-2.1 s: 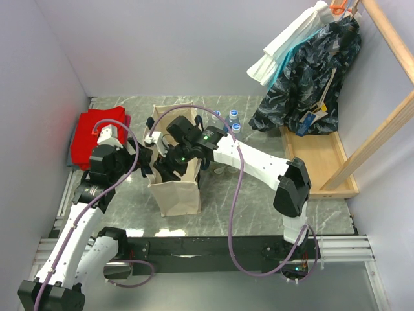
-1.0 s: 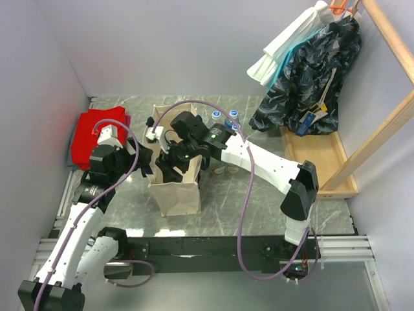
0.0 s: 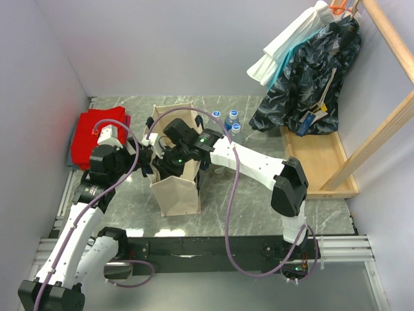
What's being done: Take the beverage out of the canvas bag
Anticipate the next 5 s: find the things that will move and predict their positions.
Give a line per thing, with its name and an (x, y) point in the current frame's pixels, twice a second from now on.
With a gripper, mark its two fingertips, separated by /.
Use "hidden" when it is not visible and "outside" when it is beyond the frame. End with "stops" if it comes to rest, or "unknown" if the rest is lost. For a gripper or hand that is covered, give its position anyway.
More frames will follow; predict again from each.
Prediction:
green glass bottle: hidden hidden hidden hidden hidden hidden (175, 168) (174, 162) (176, 156) (173, 144) (178, 143)
robot's right gripper: (162, 182)/(164, 176) (162, 182)/(164, 176) (163, 182)/(165, 175) (165, 180)/(167, 174) (167, 176)/(170, 169) (165, 168)/(169, 161) (164, 162)/(168, 155) (165, 155)/(169, 148) (166, 149)/(171, 142) (162, 133)/(167, 126) (166, 131)/(171, 124)

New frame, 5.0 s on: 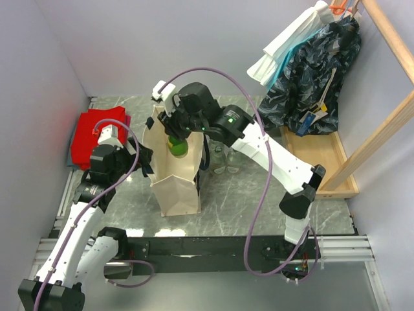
green glass bottle: (177, 143) (183, 136) (189, 125) (200, 121) (215, 127) (231, 139) (230, 157) (226, 166) (225, 175) (224, 178) (224, 175)
robot's right gripper: (166, 131)/(171, 124) (170, 120)/(176, 112) (176, 109)/(182, 101) (186, 102)/(193, 95) (202, 106)/(210, 99) (222, 121)/(230, 115) (221, 141)/(228, 135) (219, 150)/(226, 145) (219, 160)/(226, 156) (221, 163)/(228, 160) (221, 159)/(228, 156)

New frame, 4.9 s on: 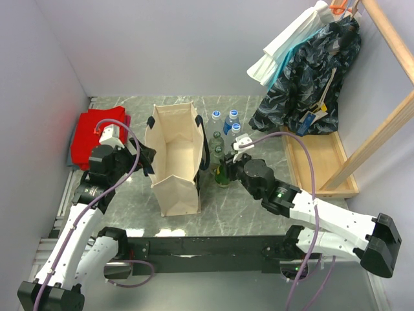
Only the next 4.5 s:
robot's left gripper: (136, 156)/(154, 150) (136, 156)/(154, 150) (136, 156)/(154, 150) (136, 156)/(154, 150) (132, 155)/(151, 148) (123, 136)/(144, 130) (117, 128)/(139, 121) (122, 130)/(142, 122) (123, 128)/(144, 121) (124, 127)/(145, 120)
robot's right gripper: (221, 159)/(228, 155) (222, 161)/(229, 158) (222, 162)/(229, 159) (215, 158)/(228, 153) (212, 152)/(233, 144) (213, 144)/(237, 135) (235, 120)/(261, 118) (260, 130)/(284, 133) (273, 139)/(296, 144) (272, 137)/(295, 143)

